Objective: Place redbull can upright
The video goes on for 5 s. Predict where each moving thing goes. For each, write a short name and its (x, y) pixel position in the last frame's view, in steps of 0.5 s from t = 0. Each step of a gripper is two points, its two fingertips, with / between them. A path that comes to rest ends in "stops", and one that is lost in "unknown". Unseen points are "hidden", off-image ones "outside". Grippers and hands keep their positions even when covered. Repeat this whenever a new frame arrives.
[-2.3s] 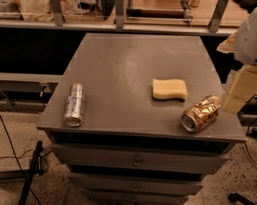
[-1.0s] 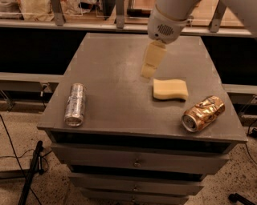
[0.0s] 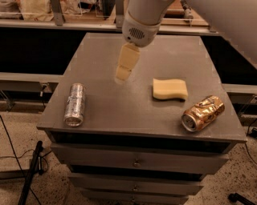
robot gripper: (118, 83)/(131, 42) (97, 83)/(125, 47) (76, 83)/(120, 52) (71, 82)/(119, 53) (67, 85)/(115, 55) (61, 89)/(115, 62) (57, 88)/(113, 66) (52, 82)/(109, 68) (46, 78)/(106, 74) (45, 78)/(105, 78) (46, 83)/(106, 83)

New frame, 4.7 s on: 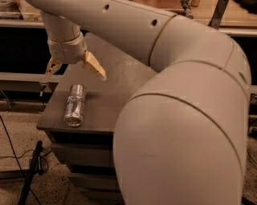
silver and blue Red Bull can: (75, 105) (75, 105) (75, 105) (75, 105) (75, 105) (75, 105) (75, 105) (80, 105) (84, 101) (86, 96) (89, 90)
robot gripper: (45, 79)/(105, 80) (46, 85)/(106, 84) (47, 91)/(107, 89) (50, 93)/(109, 89) (53, 95)/(109, 90) (57, 97)/(108, 93) (66, 99)/(100, 97) (71, 99)/(96, 97) (74, 95)/(95, 94) (76, 90)/(97, 89) (78, 85)/(99, 84)

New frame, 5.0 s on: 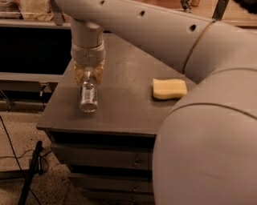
silver and blue Red Bull can: (89, 90) (97, 86) (104, 82) (111, 78) (113, 76) (116, 73) (122, 69) (125, 60) (124, 50) (121, 41) (117, 41)
robot gripper: (78, 85)/(99, 84) (83, 81)/(103, 77) (89, 76)/(108, 70) (93, 72)/(111, 64) (95, 70)/(112, 62) (97, 68)/(112, 59) (101, 64)/(114, 55) (106, 55)/(116, 46) (106, 42)/(114, 32) (105, 31)/(110, 21) (102, 30)/(107, 20)

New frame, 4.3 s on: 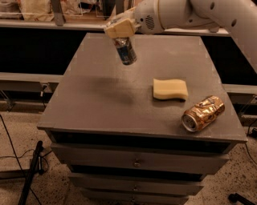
silver and blue Red Bull can: (122, 42) (119, 41) (115, 40) (112, 41) (110, 43) (106, 47) (102, 55) (97, 63) (97, 69) (99, 72) (99, 74)
robot gripper: (106, 32)/(111, 22) (103, 30)/(108, 20) (100, 29)/(104, 19) (99, 29)/(103, 18) (98, 30)/(102, 18) (94, 36)/(97, 23) (90, 45)/(92, 31) (85, 55)/(87, 41) (85, 61)/(87, 47) (88, 65)/(90, 51) (91, 77)/(100, 45)

